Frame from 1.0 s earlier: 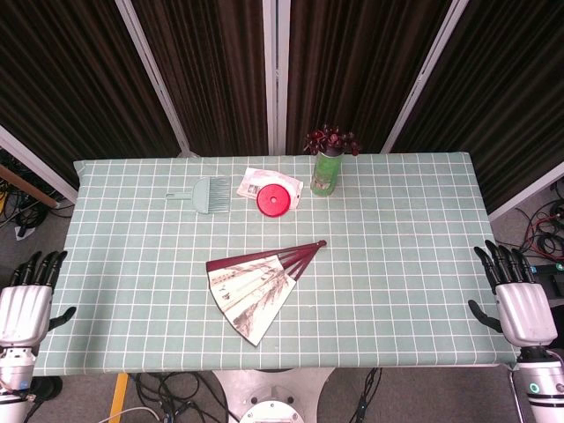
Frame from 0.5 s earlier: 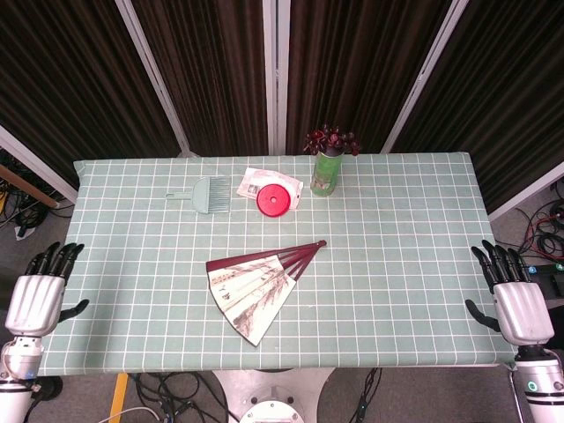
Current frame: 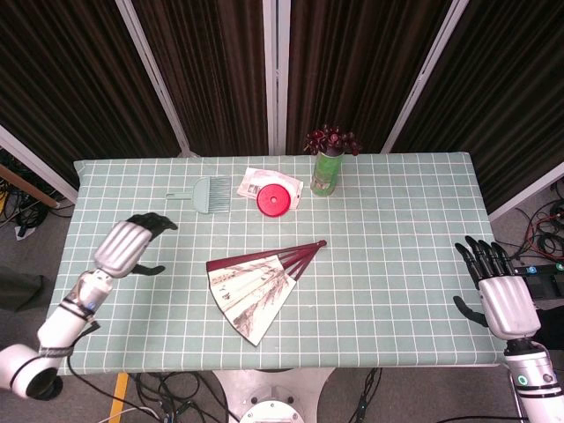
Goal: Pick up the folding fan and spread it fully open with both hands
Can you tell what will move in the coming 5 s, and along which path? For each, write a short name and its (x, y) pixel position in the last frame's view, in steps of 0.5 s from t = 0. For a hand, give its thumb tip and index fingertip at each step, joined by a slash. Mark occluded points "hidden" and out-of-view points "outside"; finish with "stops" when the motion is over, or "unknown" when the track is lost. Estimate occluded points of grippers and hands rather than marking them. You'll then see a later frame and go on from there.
paper folding fan with dark red ribs: (257, 287) (257, 287) (257, 287) (257, 287) (256, 292) (244, 286) (232, 268) (239, 264) (248, 266) (247, 263) (269, 250)
left robot hand: (163, 269)/(176, 227) (234, 266)/(252, 233) (240, 267)/(258, 240) (242, 268)/(258, 247) (244, 274)/(257, 255) (237, 268)/(243, 252) (221, 260)/(220, 247) (217, 263)/(213, 251) (223, 265)/(218, 253) (216, 266)/(212, 253) (206, 266)/(209, 253)
right robot hand: (456, 299)/(457, 245) (458, 297)/(459, 243) (461, 299)/(463, 245) (464, 300)/(466, 246) (467, 300)/(470, 246) (456, 299)/(457, 247) (414, 306)/(406, 265) (361, 297)/(347, 264) (315, 279)/(300, 247) (308, 255)/(299, 233) (337, 232)/(331, 219)

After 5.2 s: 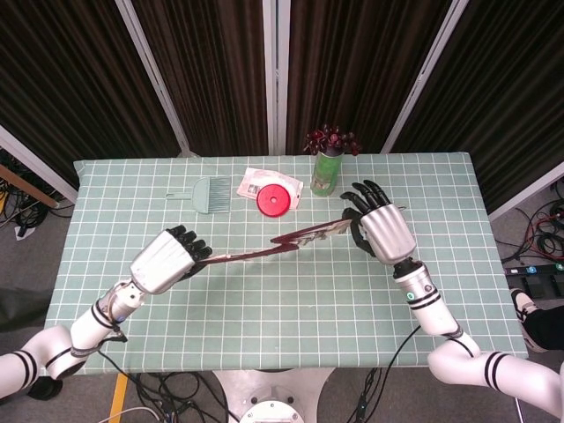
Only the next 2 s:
paper folding fan with dark red ribs: (284, 243) (284, 236) (283, 248) (274, 261) (279, 265)
left robot hand: (203, 265)/(210, 253) (208, 266)/(216, 258) (219, 279)/(230, 267) (222, 291)/(244, 266) (209, 297)/(237, 246)
right robot hand: (352, 224)/(345, 213) (368, 224)/(364, 214) (366, 242)/(357, 226) (378, 261)/(364, 223) (393, 278)/(383, 226)

